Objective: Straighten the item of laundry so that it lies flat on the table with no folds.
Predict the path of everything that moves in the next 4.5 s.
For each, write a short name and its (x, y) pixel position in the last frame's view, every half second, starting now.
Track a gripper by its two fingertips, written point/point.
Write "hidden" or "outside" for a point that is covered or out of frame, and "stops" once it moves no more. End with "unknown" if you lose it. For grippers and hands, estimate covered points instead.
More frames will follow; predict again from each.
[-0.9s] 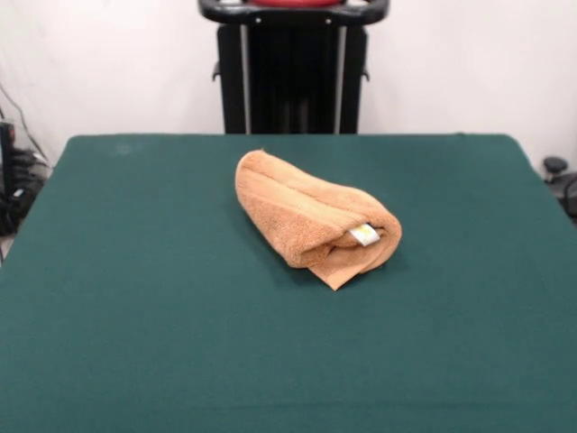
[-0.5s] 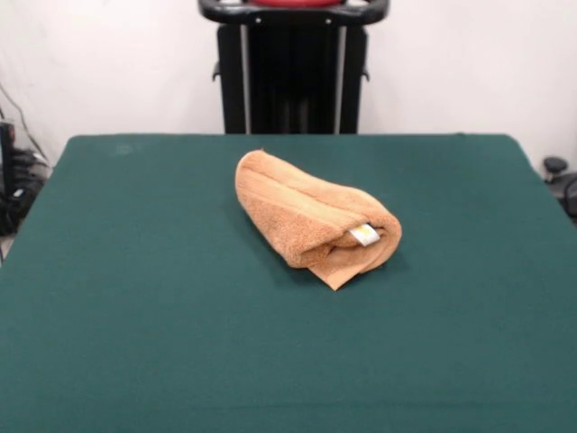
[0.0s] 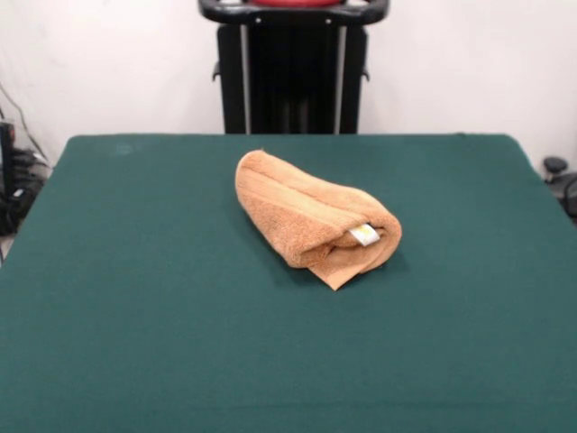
gripper: outside outside outside outside (508, 10)/(517, 19) (454, 36)/(462, 46) (416, 42)/(421, 51) (429, 35)/(433, 41) (438, 54)/(439, 60) (420, 75)/(417, 84)

